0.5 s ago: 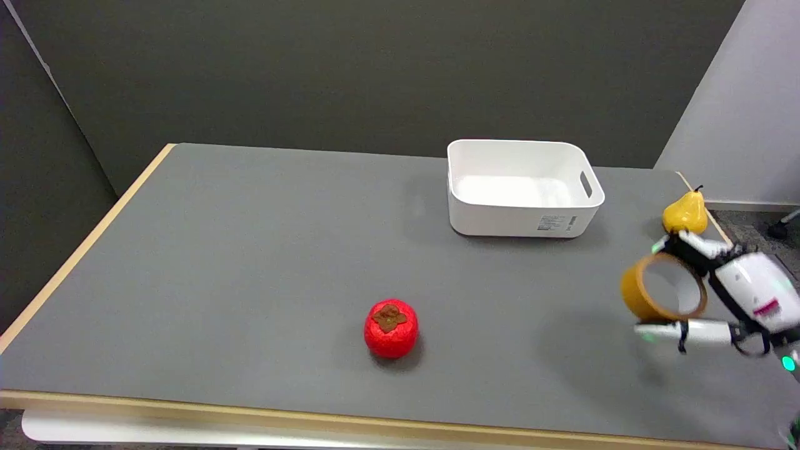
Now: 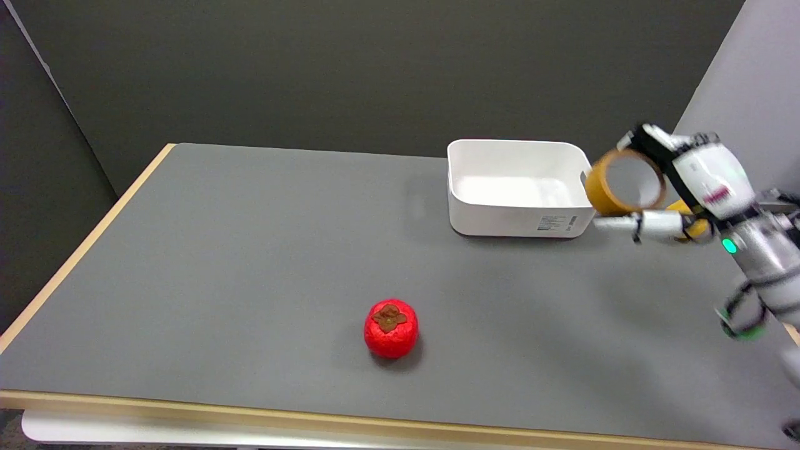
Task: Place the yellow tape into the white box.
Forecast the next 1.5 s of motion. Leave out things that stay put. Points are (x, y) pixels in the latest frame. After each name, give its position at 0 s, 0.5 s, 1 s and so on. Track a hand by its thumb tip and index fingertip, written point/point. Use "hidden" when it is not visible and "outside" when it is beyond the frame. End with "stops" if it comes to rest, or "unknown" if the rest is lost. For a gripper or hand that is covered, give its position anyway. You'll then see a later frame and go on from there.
yellow tape roll: (625, 184) (574, 132) (532, 148) (508, 162)
white robot hand: (594, 222)/(619, 146) (545, 164)/(572, 100) (513, 156)/(538, 97) (502, 139)/(522, 75)

